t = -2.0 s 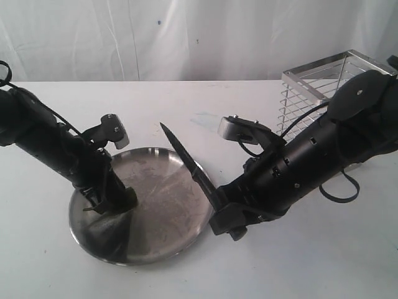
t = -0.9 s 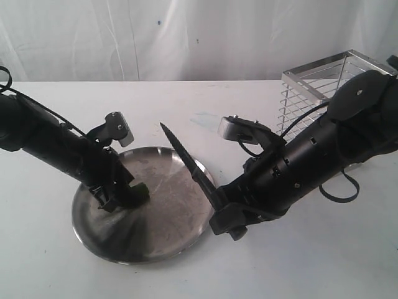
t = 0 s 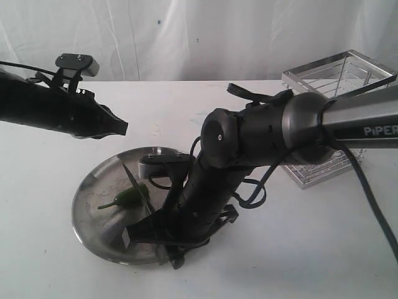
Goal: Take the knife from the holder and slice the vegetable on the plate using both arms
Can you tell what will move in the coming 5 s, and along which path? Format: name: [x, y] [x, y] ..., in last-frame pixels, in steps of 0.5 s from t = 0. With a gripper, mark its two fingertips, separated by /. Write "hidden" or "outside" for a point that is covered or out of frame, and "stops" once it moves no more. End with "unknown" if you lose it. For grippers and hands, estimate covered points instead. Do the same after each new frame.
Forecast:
black knife: [147, 204] [155, 204] [156, 206] [156, 208] [155, 212] [154, 215] [154, 217] [155, 217] [157, 222] stops
robot's left gripper: [126, 128]/[128, 128] [150, 146]/[151, 146] [150, 147]/[151, 147] [151, 148]/[153, 148] [147, 176]/[148, 176] [148, 179]/[149, 179] [145, 164]/[146, 164] [142, 183]/[144, 183] [146, 190]/[147, 190] [140, 159]/[142, 159] [137, 181]/[139, 181]
robot's right gripper: [158, 261]/[170, 258] [166, 257]/[178, 254] [167, 259]/[179, 255] [168, 262]/[180, 258] [168, 262]/[180, 258] [168, 262]/[180, 259] [168, 262]/[179, 258] [167, 262]/[179, 259] [170, 271]/[182, 268] [169, 270]/[181, 266] [168, 268]/[181, 265]

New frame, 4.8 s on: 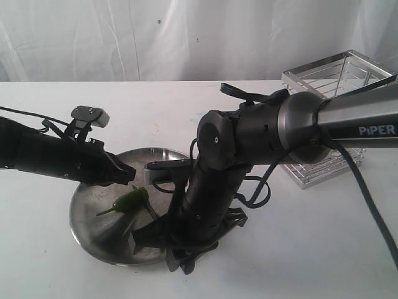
black knife: [156, 221] [156, 219] [156, 219] [155, 223] [162, 227] [167, 228] [167, 227] [167, 226] [168, 225] [172, 227] [173, 211]
small green cucumber: [129, 201] [130, 199] [131, 199] [127, 205] [134, 210] [141, 209] [142, 205] [142, 204] [141, 206] [143, 205] [134, 196]
round steel plate: [142, 207] [142, 207] [142, 207] [142, 207] [142, 207] [144, 206] [146, 204] [147, 203] [149, 202] stops
robot's left gripper: [135, 174]/[136, 174] [137, 185]/[139, 186] [145, 177]/[147, 177] [141, 192]/[142, 191] [138, 193]/[139, 193] [141, 165]/[142, 165] [147, 179]/[148, 179] [162, 185]/[163, 186] [163, 206]/[164, 206] [162, 210]/[163, 210] [154, 152]/[156, 153]
robot's right gripper: [169, 269]/[181, 266] [168, 268]/[180, 264] [168, 267]/[180, 263] [170, 270]/[182, 267] [187, 294]/[199, 289] [182, 284]/[194, 280] [181, 288]/[193, 284] [179, 286]/[191, 283] [178, 286]/[191, 283] [183, 295]/[195, 291] [182, 258]/[194, 255]

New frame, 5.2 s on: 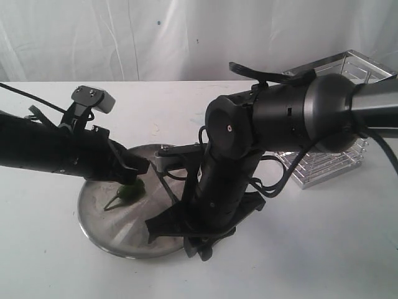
black knife: [173, 201] [174, 201] [175, 201] [179, 200] [182, 200] [175, 201] [171, 198] [153, 194] [148, 197] stops
small green cucumber: [129, 192] [126, 188] [122, 184] stops
robot's left gripper: [147, 165]/[149, 166] [157, 163]/[159, 163] [158, 174]/[160, 174] [167, 175]/[169, 176] [171, 170]/[173, 170] [168, 165]/[169, 165] [166, 158]/[168, 158] [139, 136]/[141, 137] [136, 148]/[138, 148] [140, 152]/[141, 152] [140, 151]/[141, 151]
robot's right gripper: [187, 255]/[199, 251] [187, 256]/[199, 252] [187, 255]/[199, 251] [190, 253]/[201, 249] [191, 254]/[203, 250] [189, 252]/[201, 248] [184, 244]/[195, 241] [163, 239]/[174, 236] [158, 243]/[169, 240] [157, 238]/[168, 235] [157, 235]/[168, 232]

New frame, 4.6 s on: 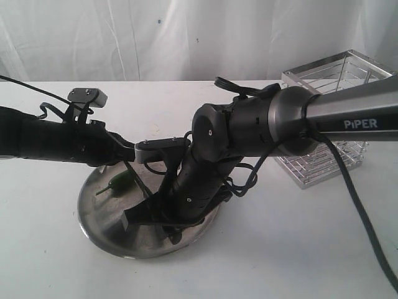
black knife: [148, 196] [149, 198] [150, 200] [150, 201] [149, 201] [151, 208] [147, 217] [146, 216] [154, 202] [177, 176] [190, 168]
small green cucumber: [121, 181] [121, 182] [121, 183] [121, 183] [121, 183] [121, 187] [112, 197] [99, 201] [100, 197] [109, 199] [109, 199]
round steel plate: [150, 201] [150, 201] [149, 202] [149, 202] [148, 202] [148, 203] [145, 209] [143, 213] stops
robot's left gripper: [140, 151]/[141, 151] [140, 151]/[141, 151] [142, 166]/[143, 166] [142, 174]/[143, 174] [152, 149]/[153, 149] [146, 193]/[148, 193] [149, 203]/[150, 203] [143, 201]/[144, 200] [128, 126]/[130, 126] [106, 116]/[108, 115] [74, 157]/[76, 156]
robot's right gripper: [157, 238]/[168, 234] [158, 237]/[168, 233] [159, 240]/[170, 237] [160, 241]/[170, 238] [160, 241]/[171, 238] [161, 246]/[172, 243] [165, 257]/[176, 253] [158, 252]/[175, 247] [159, 237]/[175, 232] [193, 200]/[208, 193] [183, 203]/[198, 195]

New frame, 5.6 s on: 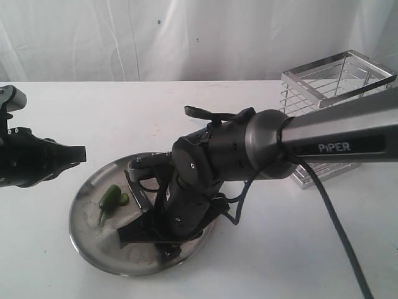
robot's left gripper: [76, 157]/[78, 156] [75, 139]/[77, 138] outside outside outside outside outside outside outside outside outside
robot's right gripper: [156, 250]/[172, 244] [154, 199]/[175, 190] outside outside outside outside outside outside stops

